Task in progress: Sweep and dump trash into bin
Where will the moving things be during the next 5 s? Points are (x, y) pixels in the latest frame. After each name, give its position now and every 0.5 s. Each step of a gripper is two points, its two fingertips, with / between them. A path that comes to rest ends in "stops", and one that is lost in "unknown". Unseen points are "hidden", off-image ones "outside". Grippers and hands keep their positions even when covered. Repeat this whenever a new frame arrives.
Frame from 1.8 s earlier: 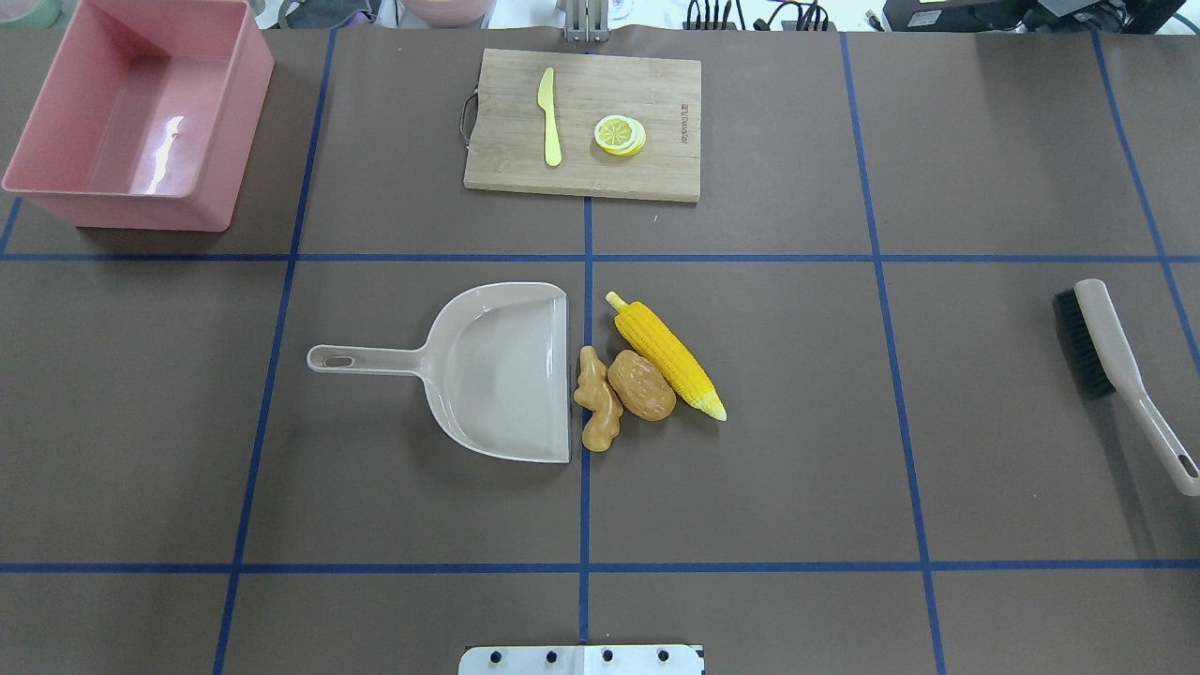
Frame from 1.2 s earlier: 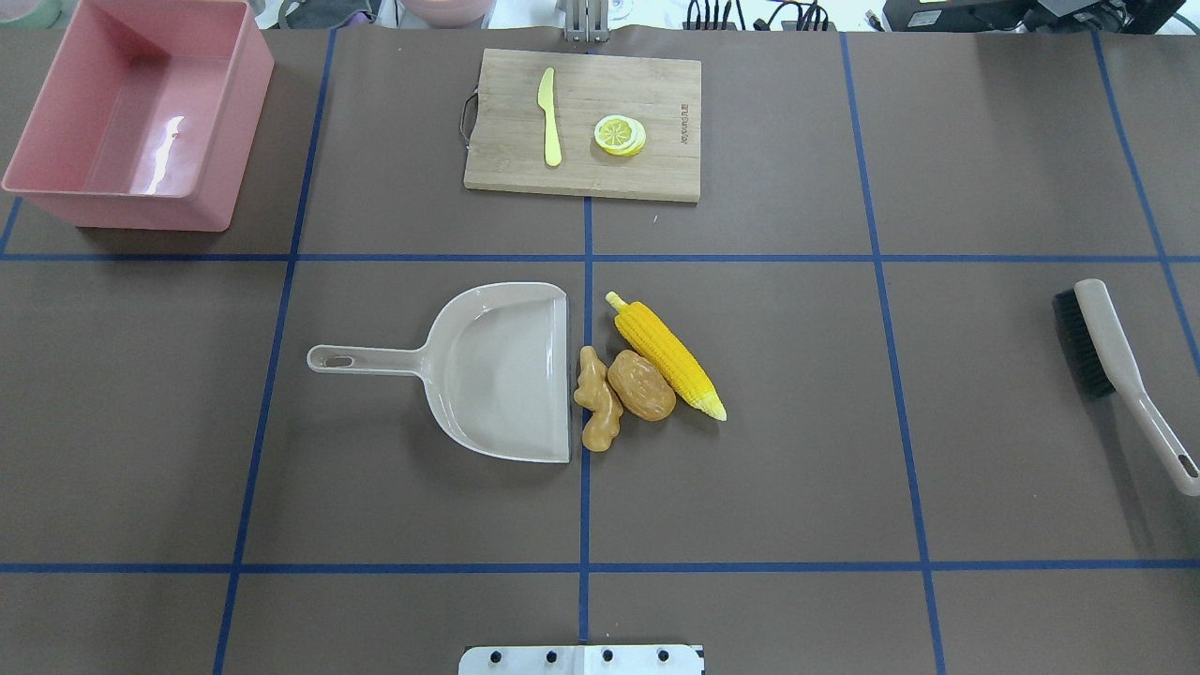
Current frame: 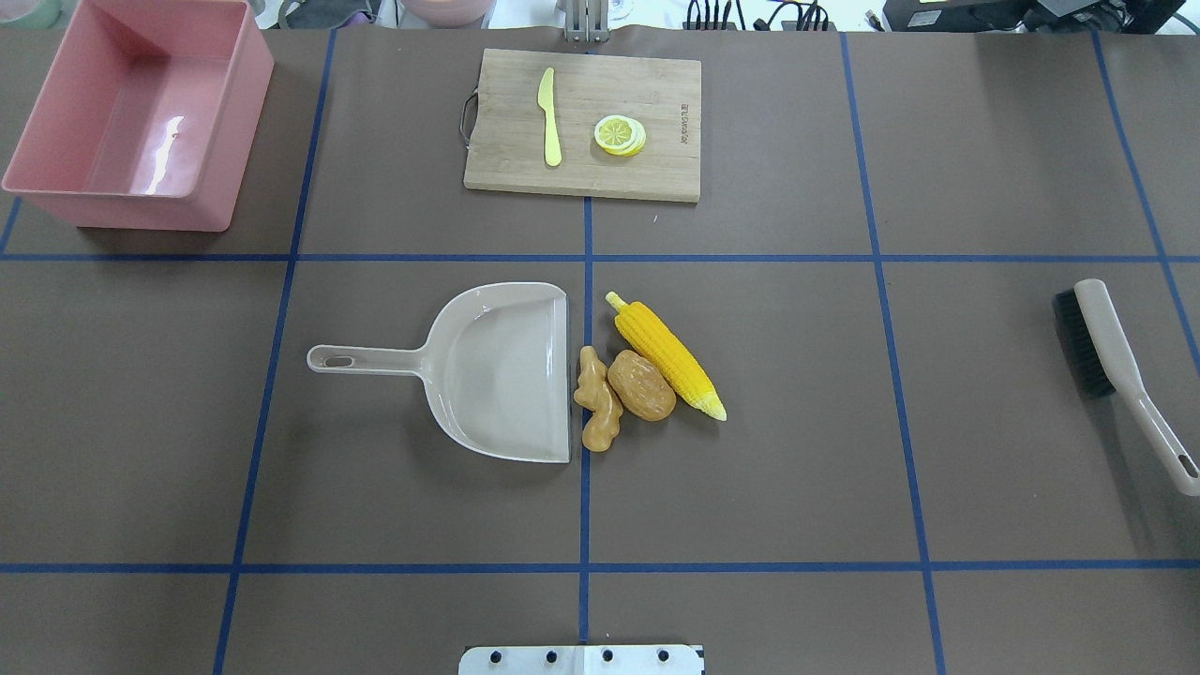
robot's left gripper: outside outside (62, 150)/(104, 195) (243, 162)/(271, 221) (372, 204)/(389, 276) (395, 227)/(397, 308) (402, 231)/(400, 313) (410, 276)/(411, 356) (438, 316)/(439, 394) (400, 318)/(405, 393) (384, 315)/(391, 385)
robot's right gripper: outside outside outside outside outside outside outside (1197, 361)/outside (1162, 407)/outside (1137, 435)/outside (1109, 456)/(1181, 464)

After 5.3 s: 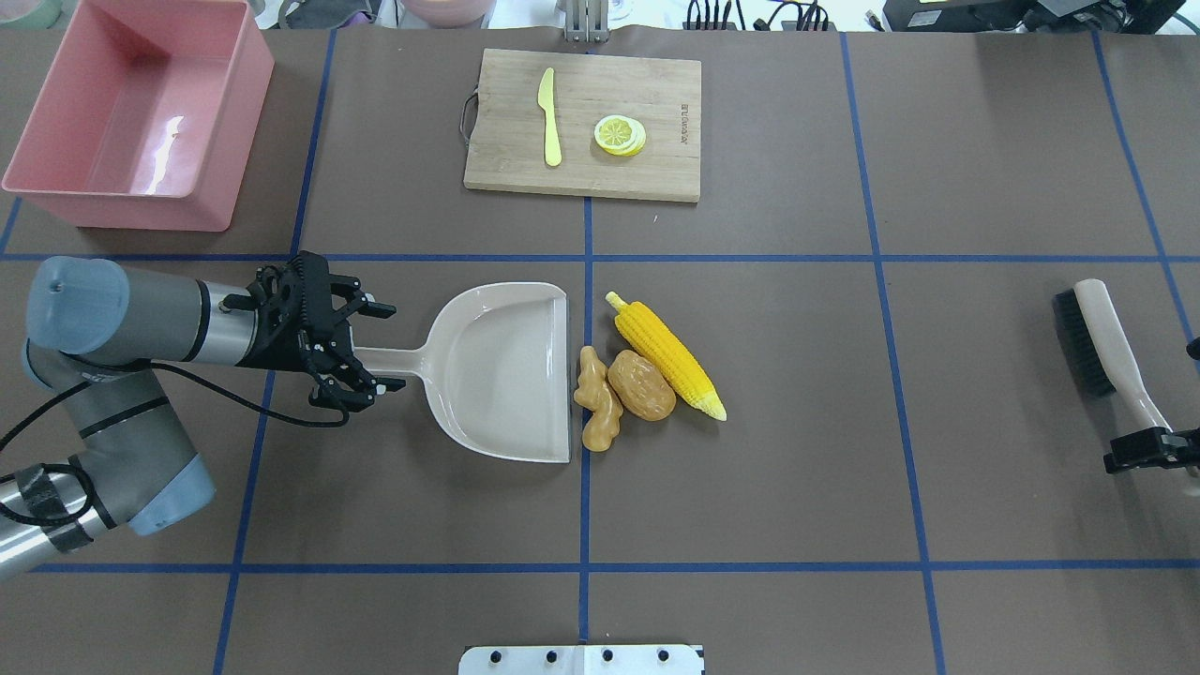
beige brush with black bristles: (1119, 373) (1127, 375) (1117, 370) (1032, 371) (893, 381) (791, 415) (744, 429) (744, 420) (713, 430) (658, 449) (622, 453)
yellow corn cob: (666, 354) (666, 354) (666, 354) (666, 354) (666, 354) (666, 354) (666, 354) (666, 354) (643, 354) (607, 354) (581, 354)
brown potato: (641, 384) (641, 384) (641, 384) (641, 384) (641, 384) (641, 384) (641, 384) (641, 384) (615, 382) (571, 377) (541, 370)
tan ginger root: (598, 399) (598, 399) (598, 399) (598, 399) (598, 399) (598, 399) (598, 399) (598, 399) (575, 413) (537, 434) (516, 430)
robot's left gripper: (392, 316)/(399, 383) (409, 318)/(416, 383) (408, 329)/(413, 394) (408, 334)/(413, 398) (420, 338)/(424, 402) (425, 346)/(428, 410) (429, 354)/(431, 419) stops
robot's right gripper: (1107, 467)/(1180, 472) (1140, 485)/(1177, 486) (1158, 490)/(1180, 490) (1053, 469)/(1074, 469) (897, 472)/(920, 472) (804, 542)/(829, 540) (763, 552)/(788, 548) (775, 510)/(800, 507) (755, 565)/(780, 560) (681, 568)/(705, 563) (639, 575)/(664, 569)

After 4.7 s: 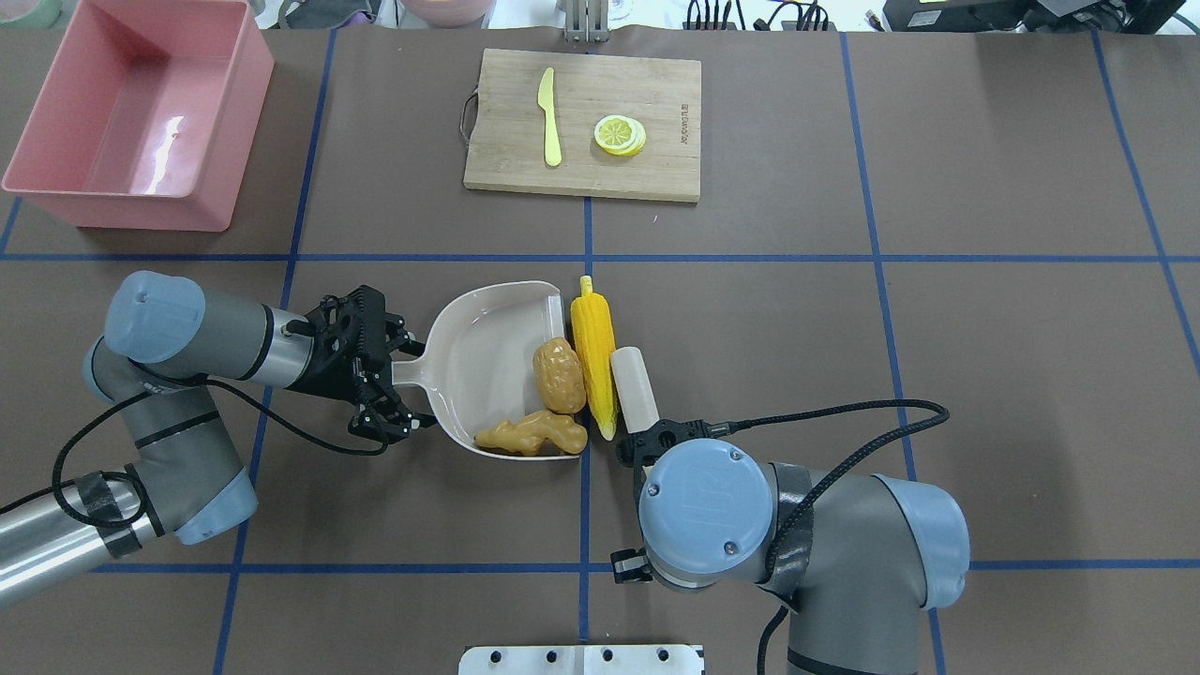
beige brush with black bristles: (645, 450) (612, 454) (596, 451) (640, 414) (646, 387) (631, 368) (597, 367) (563, 374) (538, 380) (534, 366) (639, 301)
yellow corn cob: (594, 354) (575, 354) (565, 353) (574, 358) (577, 361) (576, 362) (559, 362) (537, 374) stops
brown potato: (559, 375) (533, 368) (517, 364) (516, 364) (516, 364) (516, 364) (516, 364) (490, 359) (472, 354) stops
tan ginger root: (532, 435) (509, 428) (496, 423) stops
robot's right gripper: (666, 569)/(690, 564) (628, 577)/(654, 571) (613, 579)/(640, 574) (667, 540)/(693, 534) (696, 502)/(720, 496) (665, 475)/(689, 470) (607, 474)/(631, 470) (563, 488)/(588, 485) (535, 495)/(561, 493) (539, 480)/(566, 478) (622, 415)/(649, 411)

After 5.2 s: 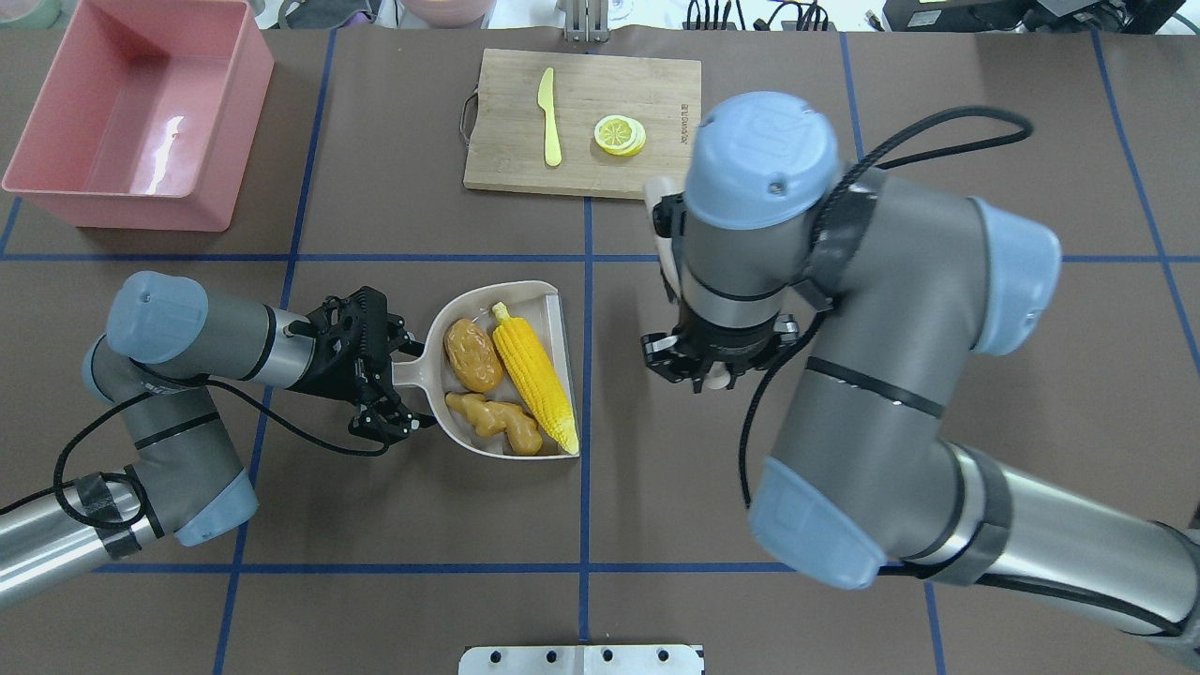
beige dustpan: (476, 371) (479, 373) (484, 375) (487, 375) (491, 375) (482, 338) (464, 279) (446, 220) (415, 158) (358, 78) (306, 32)
beige brush with black bristles: (682, 274) (884, 243) (1047, 291) (1127, 334) (1153, 358) (1156, 366) (1158, 369) (1160, 372) (1162, 376) (1164, 380) (1166, 387)
yellow corn cob: (534, 377) (537, 379) (544, 381) (548, 382) (553, 381) (543, 341) (523, 279) (503, 216) (473, 146) (407, 41) hidden
brown potato: (472, 354) (477, 357) (484, 358) (487, 360) (491, 359) (479, 323) (457, 267) (434, 211) (403, 154) (341, 76) (286, 33)
tan ginger root: (495, 422) (500, 424) (507, 426) (511, 426) (514, 426) (507, 388) (492, 329) (478, 269) (457, 205) (414, 106) (364, 35)
robot's left gripper: (429, 356)/(431, 420) (430, 359)/(433, 420) (438, 373)/(439, 408) (440, 375)/(441, 404) (443, 378)/(443, 402) (444, 371)/(445, 395) (431, 319)/(435, 343) (399, 241)/(407, 265) (368, 200)/(382, 220) (322, 126)/(343, 142) (284, 90)/(308, 96)
robot's right gripper: (701, 384)/(727, 380) (906, 345)/(931, 343) (1077, 401)/(1100, 402) (1185, 465)/outside outside outside outside outside outside outside (1198, 491)/outside

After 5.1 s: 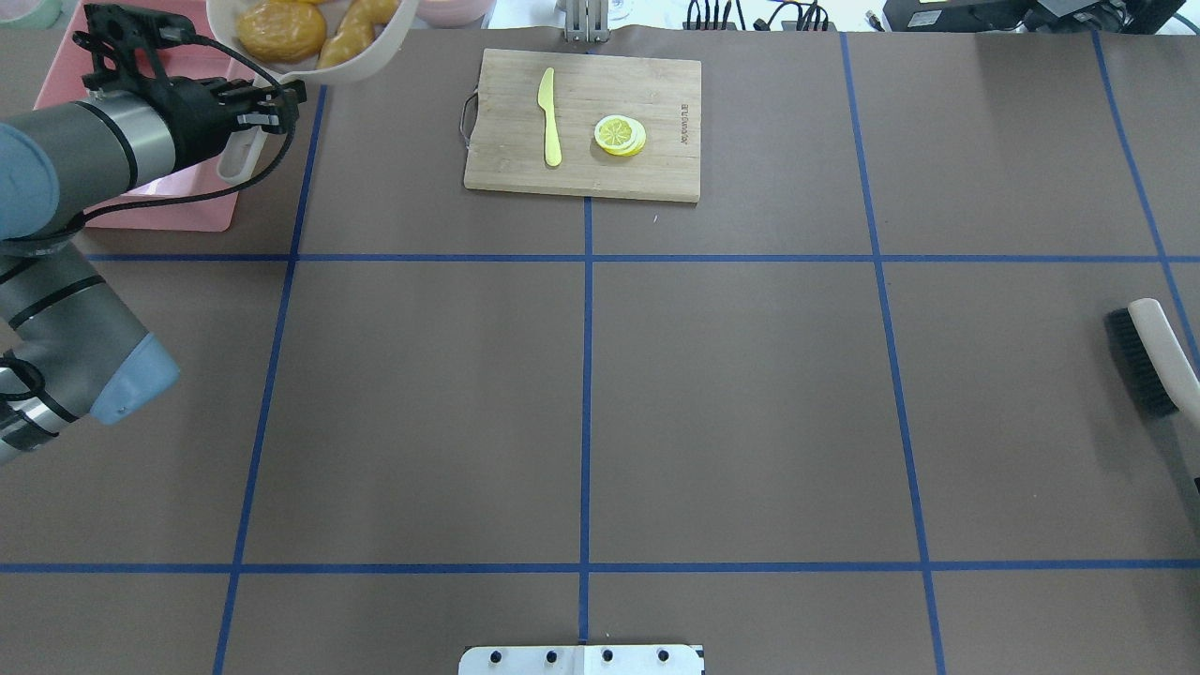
beige dustpan: (300, 26) (249, 23) (229, 36) (180, 60) (181, 64) (204, 68) (258, 91) (288, 105) (310, 108) (333, 107) (412, 202)
yellow corn cob: hidden (199, 4) (193, 28) (145, 141) (106, 148) (98, 143) stops
brown potato: (279, 28) (226, 16) hidden (150, 49) (194, 67) (212, 66) stops
tan ginger root: (358, 26) (257, 9) hidden hidden (153, 107) (164, 116) stops
robot's left gripper: (278, 85)/(302, 90) (249, 77)/(267, 68) (228, 93)/(236, 71) (188, 99)/(188, 71) (190, 101)/(187, 71) (196, 91)/(199, 65) (237, 145)/(249, 127) (252, 159)/(267, 149) (256, 149)/(272, 157) (278, 147)/(294, 164) (358, 234)/(368, 256)
robot's right gripper: (1198, 490)/outside outside outside outside stops

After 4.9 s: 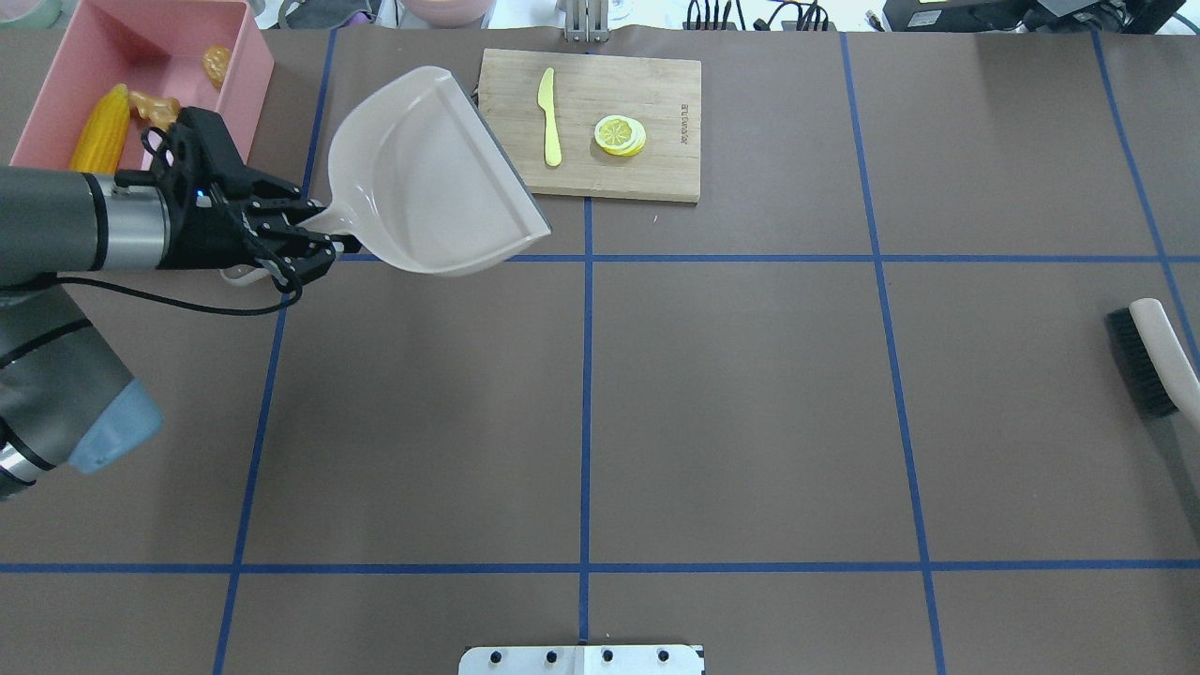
beige dustpan: (403, 184) (454, 297) (466, 362) (458, 367) (453, 389) (451, 407) (460, 405) (468, 400) (472, 395) stops
robot's left gripper: (346, 217)/(358, 239) (403, 321)/(410, 344) (414, 363)/(416, 388) (404, 366)/(405, 391) (401, 383)/(401, 408) (402, 396)/(400, 421) (410, 393)/(407, 418) (419, 386)/(417, 411) (424, 382)/(421, 406) (424, 372)/(420, 409) (412, 334)/(407, 403)

